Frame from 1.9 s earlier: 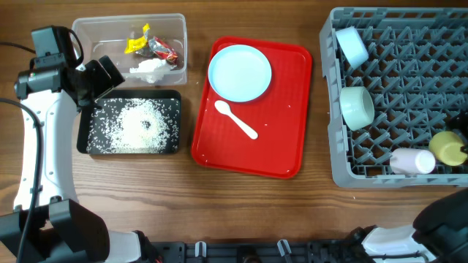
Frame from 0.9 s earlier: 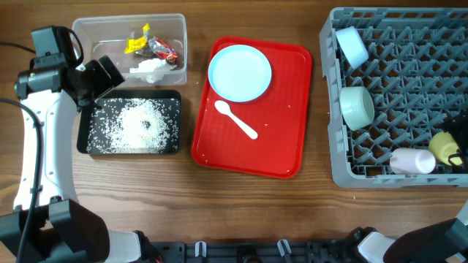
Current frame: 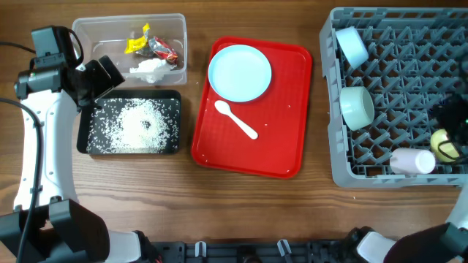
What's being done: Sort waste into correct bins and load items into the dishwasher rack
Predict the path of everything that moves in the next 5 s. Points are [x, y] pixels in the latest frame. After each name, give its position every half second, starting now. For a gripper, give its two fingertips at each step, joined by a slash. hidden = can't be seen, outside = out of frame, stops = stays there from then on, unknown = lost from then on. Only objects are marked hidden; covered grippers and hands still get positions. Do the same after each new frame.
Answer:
light blue plate: [240, 73] [240, 73] [240, 73] [240, 73] [245, 75] [269, 42] [389, 15] [407, 29] [398, 35] [395, 37] [395, 37]
robot's right gripper: [437, 109]/[459, 138] [429, 116]/[452, 146] [358, 52]/[392, 68] [254, 71]/[281, 77] [274, 81]/[275, 81] [305, 38]/[305, 38] [448, 6]/[448, 6] [459, 15]/[459, 15] [435, 21]/[436, 21] [395, 9]/[439, 5] [246, 97]/[268, 86]

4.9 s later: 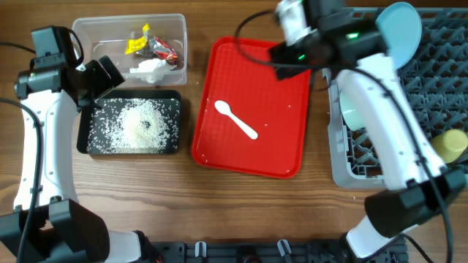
white plastic spoon: [235, 119] [235, 118] [235, 118] [235, 121] hidden hidden hidden hidden hidden [434, 127] [434, 127]
robot's right gripper: [272, 62]/[300, 49] [240, 143]/[255, 134] [238, 136]/[249, 130] [237, 134]/[238, 133] [396, 84]/[397, 85] [439, 132]/[439, 134] [446, 99]/[448, 120] [353, 118]/[395, 121] [334, 109]/[378, 96] [328, 135]/[365, 132] [328, 135]/[365, 132]

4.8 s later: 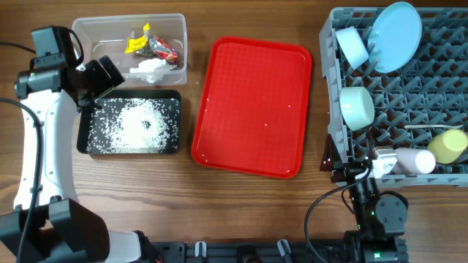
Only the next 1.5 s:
robot's left gripper: [85, 98]/[117, 76] [70, 90]/[111, 70] [110, 140]/[143, 131] [116, 141]/[151, 137]

